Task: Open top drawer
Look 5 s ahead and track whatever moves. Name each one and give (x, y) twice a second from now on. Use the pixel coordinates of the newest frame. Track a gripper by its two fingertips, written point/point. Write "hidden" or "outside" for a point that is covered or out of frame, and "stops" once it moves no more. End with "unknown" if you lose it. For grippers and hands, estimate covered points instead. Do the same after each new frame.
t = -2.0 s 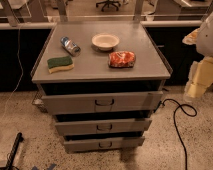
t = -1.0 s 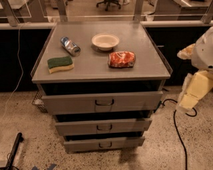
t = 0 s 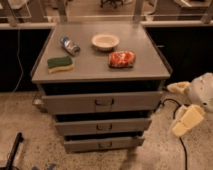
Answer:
robot gripper: (167, 87)/(171, 136) (160, 93)/(158, 140) (153, 100)/(146, 143) (150, 94)/(138, 134) (148, 89)/(131, 124) (146, 84)/(126, 117) (147, 83)/(126, 116) (145, 82)/(124, 116) (142, 82)/(121, 115) (140, 83)/(119, 115) (138, 83)/(117, 114)

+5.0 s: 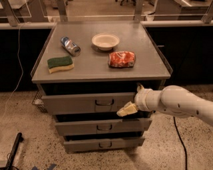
gray top drawer: (103, 101) (103, 101) (103, 101) (103, 102) (103, 102) (103, 104) stops
robot gripper: (138, 83)/(117, 114) (133, 85)/(116, 109) (130, 87)/(117, 106) (128, 89)/(118, 104) (125, 91)/(119, 102) (125, 94)/(120, 103) (126, 96)/(121, 105) (126, 96)/(121, 104) stops

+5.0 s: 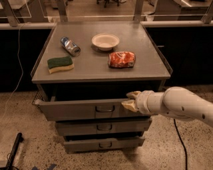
gray top drawer: (103, 105) (103, 107) (103, 109) (103, 110) (103, 112) (103, 112) stops
robot gripper: (126, 95)/(121, 103) (127, 98)/(122, 107) (127, 100)/(122, 109) (127, 103)/(123, 110) (128, 109)/(126, 113) (132, 106)/(125, 118) (143, 96)/(119, 132) (144, 95)/(121, 133) (145, 92)/(125, 132) (145, 87)/(129, 128) (141, 89)/(129, 123)

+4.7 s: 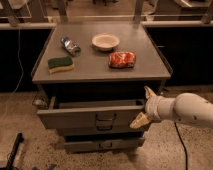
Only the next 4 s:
gray top drawer: (103, 110) (103, 110) (103, 112) (103, 114) (103, 118) (103, 123) (103, 126) stops
robot gripper: (145, 86)/(130, 126) (139, 91)/(129, 121) (137, 98)/(131, 120) (138, 107)/(134, 120) (139, 114)/(136, 124) (139, 125)/(136, 132) (140, 133)/(138, 137) (143, 131)/(140, 143) (146, 122)/(138, 155)

